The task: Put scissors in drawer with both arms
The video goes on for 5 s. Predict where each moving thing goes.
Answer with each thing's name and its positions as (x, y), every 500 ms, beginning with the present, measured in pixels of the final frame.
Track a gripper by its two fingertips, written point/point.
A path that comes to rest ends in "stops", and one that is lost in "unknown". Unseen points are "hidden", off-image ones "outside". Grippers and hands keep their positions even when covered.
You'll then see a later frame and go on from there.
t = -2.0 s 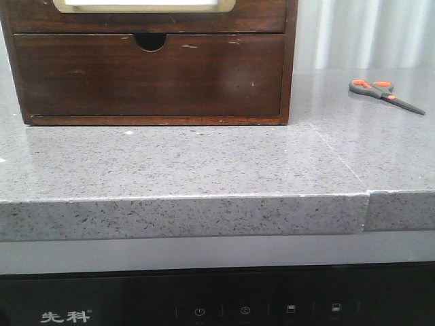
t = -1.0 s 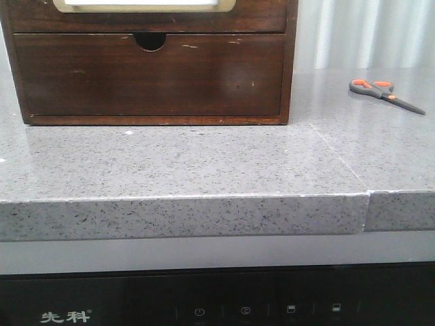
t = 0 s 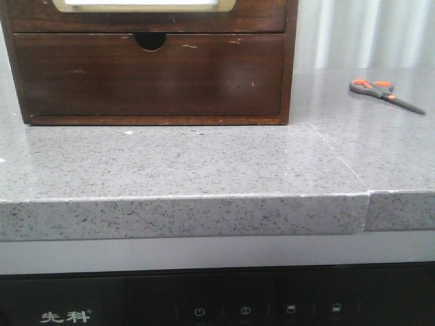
wooden drawer with white handle: (147, 12) (147, 12) (147, 12) (147, 12) (147, 12) (147, 12) (147, 12) (147, 11) (149, 11) (154, 13) (156, 20)
left gripper: outside outside outside outside (17, 22)/(18, 25) (79, 36)/(81, 40) (97, 19)/(99, 22) (95, 11)/(97, 15) (73, 10)/(75, 13) (51, 10)/(54, 14) outside

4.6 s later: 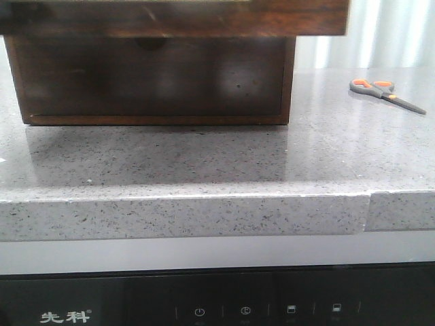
orange and grey scissors: (383, 94) (383, 94) (383, 94) (383, 94) (383, 94) (383, 94) (383, 94) (383, 94) (380, 83) (386, 59) hidden
wooden drawer with white handle: (155, 14) (157, 21) (159, 29) (160, 35) stops
right gripper: outside outside outside outside outside outside (416, 77)/(428, 75) (388, 103)/(411, 99) (392, 91)/(399, 89) (400, 66)/(407, 65) outside

